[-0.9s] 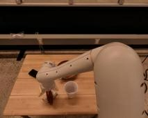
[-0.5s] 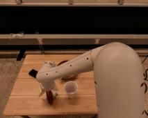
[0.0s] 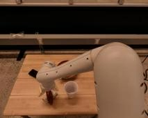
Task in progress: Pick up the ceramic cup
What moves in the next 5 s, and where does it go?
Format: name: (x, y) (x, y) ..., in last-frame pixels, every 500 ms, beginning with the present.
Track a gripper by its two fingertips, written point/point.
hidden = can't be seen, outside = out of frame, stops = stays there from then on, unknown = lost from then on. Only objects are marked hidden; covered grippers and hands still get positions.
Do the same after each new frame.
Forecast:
robot's right gripper: (56, 91)/(39, 98) (56, 91)/(39, 98) (56, 91)/(39, 98) (56, 91)/(39, 98) (56, 88)/(39, 95) (58, 86)/(40, 93) (64, 88)/(46, 95) (69, 89)/(51, 94) (70, 90)/(53, 95) (70, 91)/(59, 94) (66, 91)/(65, 91)

